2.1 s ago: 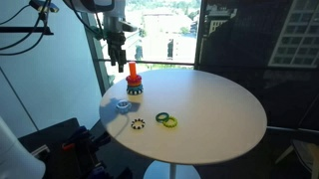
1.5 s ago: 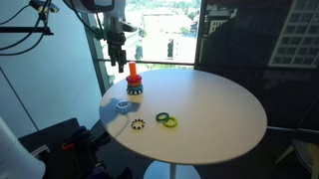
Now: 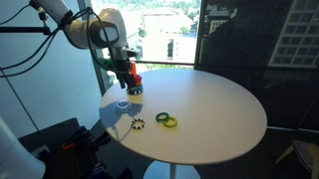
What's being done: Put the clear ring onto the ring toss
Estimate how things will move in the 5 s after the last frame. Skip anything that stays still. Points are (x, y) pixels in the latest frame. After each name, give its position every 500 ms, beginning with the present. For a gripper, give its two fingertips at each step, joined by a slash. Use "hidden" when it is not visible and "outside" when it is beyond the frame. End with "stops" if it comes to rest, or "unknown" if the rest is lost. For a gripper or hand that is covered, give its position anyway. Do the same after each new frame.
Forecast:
clear ring: (124, 106) (124, 106) (124, 106) (123, 106) (123, 107) (123, 107) (123, 107) (124, 107) (124, 104) (126, 94) (128, 82)
gripper: (132, 94)/(124, 89) (132, 103)/(125, 97) (131, 105)/(124, 98) (131, 110)/(124, 103) (130, 111)/(123, 104) (130, 112)/(123, 106) (130, 113)/(124, 108) (128, 113)/(125, 110) (128, 111)/(127, 109) (130, 102)/(128, 101) (133, 89)/(131, 87)

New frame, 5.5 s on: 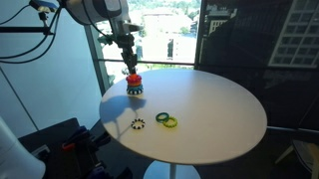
clear ring: (130, 71) (130, 61) (130, 60) (130, 61) stops
gripper: (134, 74)/(132, 73) (135, 62)/(132, 61) (135, 62)/(132, 61) (134, 62)/(132, 62) (134, 62)/(132, 61) (135, 62)/(133, 61) (135, 61)/(134, 60) (134, 61)/(132, 60) (135, 62)/(133, 61) stops

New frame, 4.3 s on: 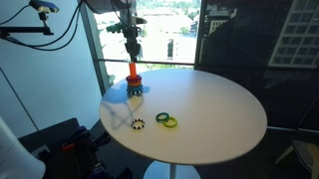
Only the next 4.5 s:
clear ring: (132, 61) (132, 62) (132, 62) (132, 70) (133, 77) stops
gripper: (135, 62)/(133, 62) (135, 64)/(133, 63) (135, 64)/(133, 63) (136, 63)/(132, 62) (138, 62)/(130, 60) (135, 56)/(128, 54) (136, 47)/(129, 47) (132, 39)/(124, 37) (124, 34)/(116, 30) unknown

